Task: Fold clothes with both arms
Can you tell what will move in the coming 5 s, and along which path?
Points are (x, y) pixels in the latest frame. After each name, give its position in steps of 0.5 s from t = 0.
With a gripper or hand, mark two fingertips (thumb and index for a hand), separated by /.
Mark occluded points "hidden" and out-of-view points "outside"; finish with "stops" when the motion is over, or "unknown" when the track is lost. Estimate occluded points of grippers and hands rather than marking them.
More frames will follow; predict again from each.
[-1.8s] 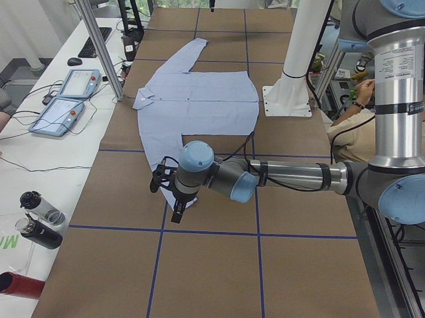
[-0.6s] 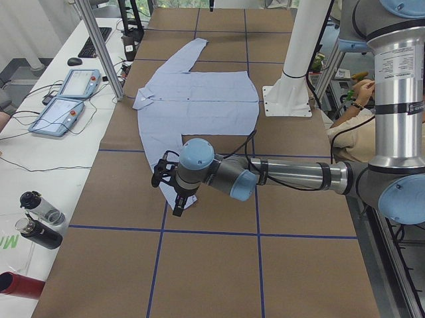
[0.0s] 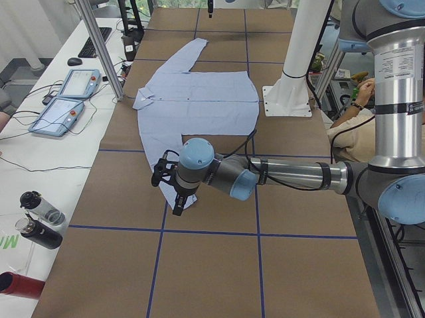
human hand: (359, 86)/(373, 80) (360, 91)/(364, 86) outside outside outside outside outside (362, 89)/(373, 89) outside outside outside
robot's right gripper: (210, 18)/(209, 13) (205, 29)/(206, 25) (205, 36)/(207, 31) (204, 39)/(208, 34) (204, 40)/(208, 36) (203, 42)/(208, 37) (203, 42)/(208, 38) (204, 43)/(208, 40) (205, 43)/(207, 41) (204, 42)/(204, 41) (198, 40)/(198, 40)

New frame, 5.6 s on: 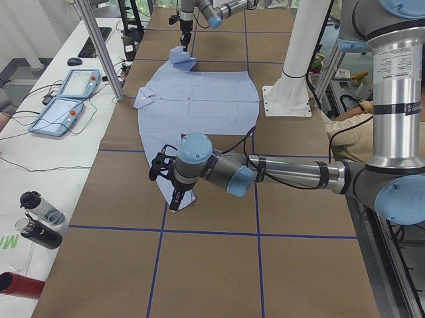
robot's left gripper: (174, 206)/(182, 184) (174, 206)/(182, 184) (173, 206)/(181, 184) (172, 205)/(181, 183) (172, 205)/(181, 184) (172, 205)/(180, 183) (172, 204)/(180, 183) (163, 190)/(172, 169) (157, 198)/(166, 179) (168, 202)/(173, 183) (183, 204)/(185, 185)
robot's right gripper: (185, 52)/(186, 52) (175, 71)/(175, 71) (174, 86)/(174, 86) (177, 92)/(178, 91) (176, 92)/(177, 92) (173, 91)/(174, 91) (168, 95)/(172, 93) (166, 92)/(174, 88) (172, 77)/(180, 74) (178, 68)/(185, 65) (179, 67)/(187, 63)

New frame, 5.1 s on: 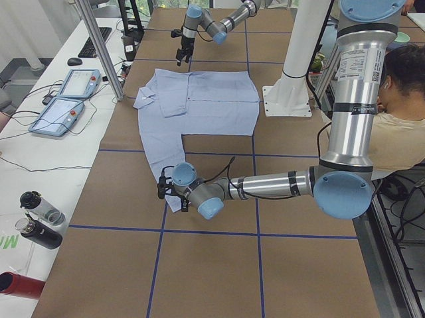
light blue shirt: (189, 115) (189, 115) (189, 115) (189, 115) (190, 114) (190, 112) (192, 109) (194, 106) (196, 103) stops
robot's left gripper: (185, 206)/(186, 188) (188, 209)/(188, 195) (191, 207)/(191, 196) (191, 205)/(192, 197) (191, 199)/(191, 199) (192, 176)/(192, 176) (176, 119)/(176, 119) (182, 81)/(182, 81) (186, 72)/(186, 72) (190, 72)/(190, 72) (186, 68)/(186, 68)
robot's right gripper: (179, 66)/(187, 63) (179, 65)/(186, 62) (179, 64)/(187, 61) (180, 63)/(188, 60) (181, 62)/(188, 59) (184, 57)/(191, 54) (187, 49)/(194, 47) (188, 44)/(195, 41) stops

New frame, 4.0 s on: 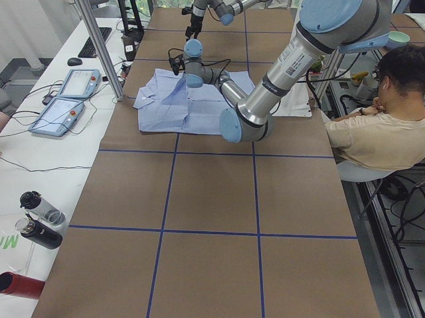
robot's left gripper: (186, 72)/(186, 72) (190, 71)/(190, 71) (187, 69)/(186, 68) (190, 69)/(190, 69) (194, 68)/(192, 62) (195, 65)/(193, 57) (200, 75)/(198, 67) (201, 82)/(200, 73) (204, 86)/(203, 77) stops
robot's right gripper: (188, 42)/(195, 39) (187, 41)/(194, 38) (187, 41)/(194, 38) (187, 41)/(194, 38) (188, 41)/(195, 38) (189, 40)/(196, 37) (202, 46)/(208, 42) (222, 57)/(227, 53) (236, 65)/(243, 62) (241, 69)/(248, 66) (243, 71)/(249, 69)

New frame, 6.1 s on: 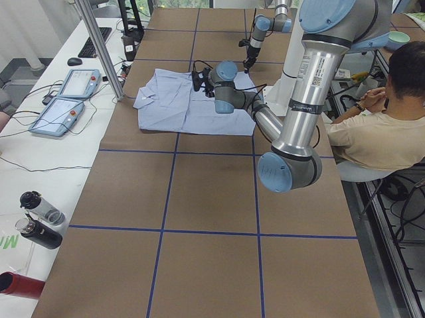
human hand: (381, 96)/(385, 89) (381, 96)/(389, 92) (382, 95)/(393, 95) (387, 95)/(390, 88) (387, 97)/(389, 93) (386, 98)/(389, 97) (383, 100)/(387, 100) (377, 100)/(384, 98) (371, 101)/(381, 97) (371, 102)/(381, 101) (375, 104)/(384, 108)
robot's left gripper: (204, 91)/(203, 82) (209, 100)/(207, 90) (231, 122)/(227, 113) (250, 129)/(245, 122) (257, 132)/(252, 126) (255, 135)/(250, 129) (254, 136)/(250, 130) (253, 133)/(252, 133) (252, 129)/(252, 129) (256, 119)/(256, 119) (256, 106)/(256, 106)
robot's right gripper: (246, 73)/(246, 73) (246, 72)/(246, 72) (247, 71)/(247, 71) (246, 70)/(247, 70) (246, 70)/(246, 70) (246, 70)/(246, 70) (246, 70)/(246, 70) (246, 69)/(246, 69) (246, 69)/(246, 69) (250, 62)/(250, 62) (245, 55)/(245, 55)

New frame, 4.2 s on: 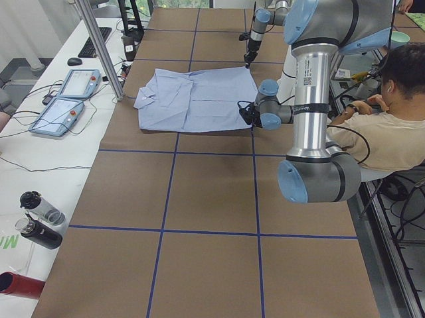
light blue shirt: (197, 101) (198, 98) (197, 97) (193, 98) (188, 100) (184, 100) (182, 100) (179, 101) stops
human hand: (369, 101)/(380, 97) (373, 103)/(382, 103) (375, 104)/(383, 107) (375, 103)/(382, 104) (375, 102)/(381, 101) stops
robot's left gripper: (253, 125)/(253, 125) (258, 114)/(258, 114) (251, 105)/(251, 105) (232, 102)/(232, 102) (220, 107)/(220, 107) (202, 109)/(202, 109) (185, 114)/(185, 114) (173, 114)/(173, 114) (161, 116)/(161, 116) (153, 120)/(153, 120) (151, 124)/(151, 124)
robot's right gripper: (247, 68)/(247, 68) (250, 60)/(250, 59) (240, 53)/(240, 53) (228, 49)/(228, 49) (214, 51)/(214, 51) (203, 52)/(204, 52) (193, 53)/(193, 53) (185, 54)/(185, 54) (175, 57)/(175, 57) (171, 60)/(171, 60) (169, 64)/(169, 64)

